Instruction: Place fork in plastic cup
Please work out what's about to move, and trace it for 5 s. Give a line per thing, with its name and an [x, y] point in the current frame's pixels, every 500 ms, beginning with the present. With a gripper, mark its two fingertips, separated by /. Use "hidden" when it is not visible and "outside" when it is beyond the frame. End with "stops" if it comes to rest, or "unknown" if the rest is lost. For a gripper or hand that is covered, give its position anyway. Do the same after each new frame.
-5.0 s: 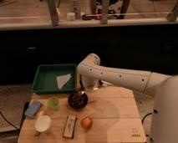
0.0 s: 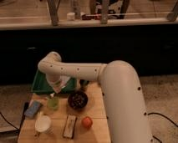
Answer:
metal fork: [58, 91] [58, 91] [58, 91] [57, 91] [57, 91] [56, 91] [56, 92] [56, 94] [57, 96] [58, 97] [59, 98]
robot's right gripper: [56, 93]/[56, 92] [56, 93]/[55, 92] [56, 94]/[54, 92] [55, 94]/[54, 92] [55, 94]/[53, 92] [54, 94]/[52, 92] [53, 95]/[52, 94] [53, 97]/[53, 97] [56, 100]/[54, 98] [59, 105]/[50, 96] [60, 107]/[48, 95]

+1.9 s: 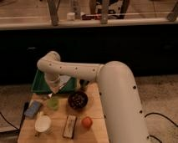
metal fork: [57, 91] [56, 91] [56, 92] [56, 94] [57, 96] [58, 97] [59, 98] stops
robot's right gripper: [55, 94]/[53, 92] [54, 94]/[52, 92] [53, 94]/[52, 93] [53, 97]/[52, 96] [55, 99]/[54, 98] [58, 104]/[51, 97] [60, 107]/[48, 95] stops

